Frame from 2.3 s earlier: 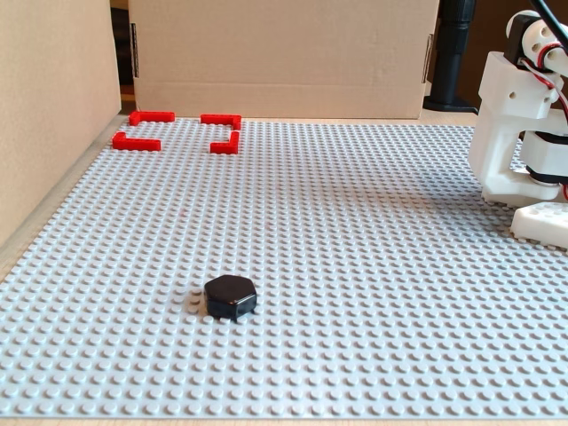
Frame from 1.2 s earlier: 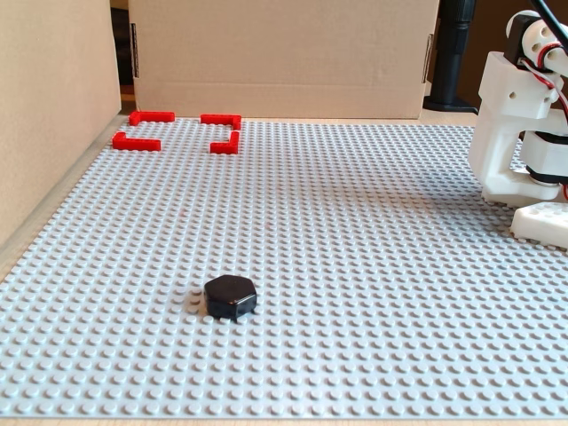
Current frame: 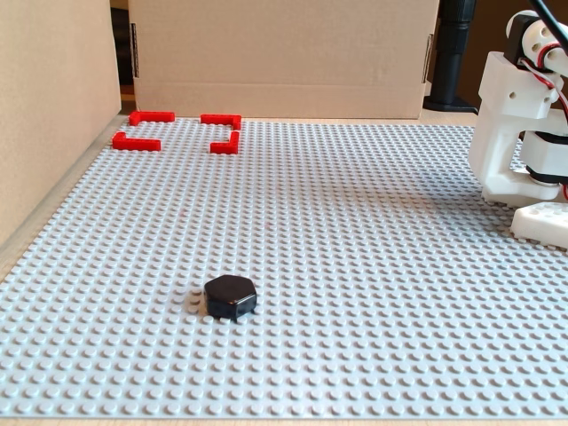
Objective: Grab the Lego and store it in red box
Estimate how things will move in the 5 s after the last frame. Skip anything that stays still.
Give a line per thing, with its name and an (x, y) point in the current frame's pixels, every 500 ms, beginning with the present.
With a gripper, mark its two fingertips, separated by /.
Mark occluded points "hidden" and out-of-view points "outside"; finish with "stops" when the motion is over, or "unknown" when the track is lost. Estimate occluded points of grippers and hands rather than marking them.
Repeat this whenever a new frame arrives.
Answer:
white robot gripper: outside outside outside outside outside outside (234, 91)/(202, 72) (220, 170)/(187, 146) (211, 241)/(176, 211) (224, 268)/(192, 237) (243, 294)/(213, 258)

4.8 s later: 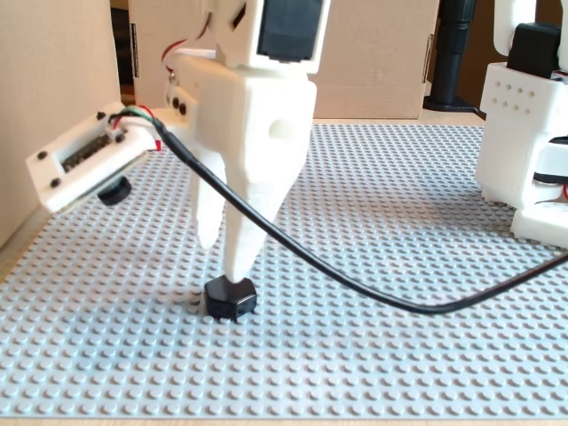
black hexagonal Lego piece: (231, 296) (233, 296) (233, 297) (233, 298) (237, 297) (246, 244) (236, 87) hidden hidden (181, 3) (199, 68)
white robot gripper: (234, 280)/(206, 247) (257, 313)/(225, 276) (256, 317)/(224, 280) (256, 328)/(225, 290) (249, 322)/(225, 291) (252, 268)/(229, 240) (241, 103)/(216, 83) outside outside (164, 1)/(189, 1) (181, 75)/(204, 71)

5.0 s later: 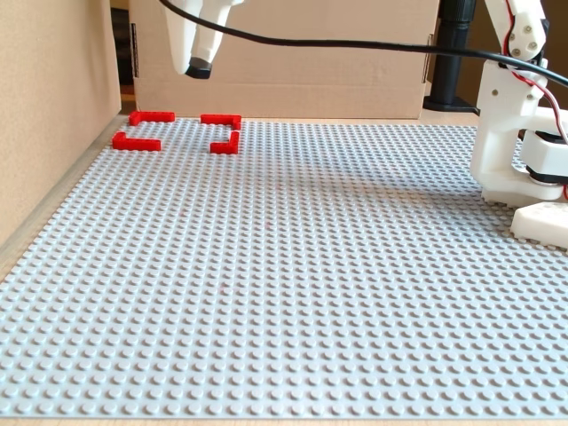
black hexagonal Lego piece: (199, 68) (215, 116) (218, 128) (215, 131) stops
white robot gripper: (181, 75)/(204, 71) (198, 122)/(220, 117) (203, 125)/(227, 118) (197, 65)/(227, 59) outside outside outside outside outside outside outside

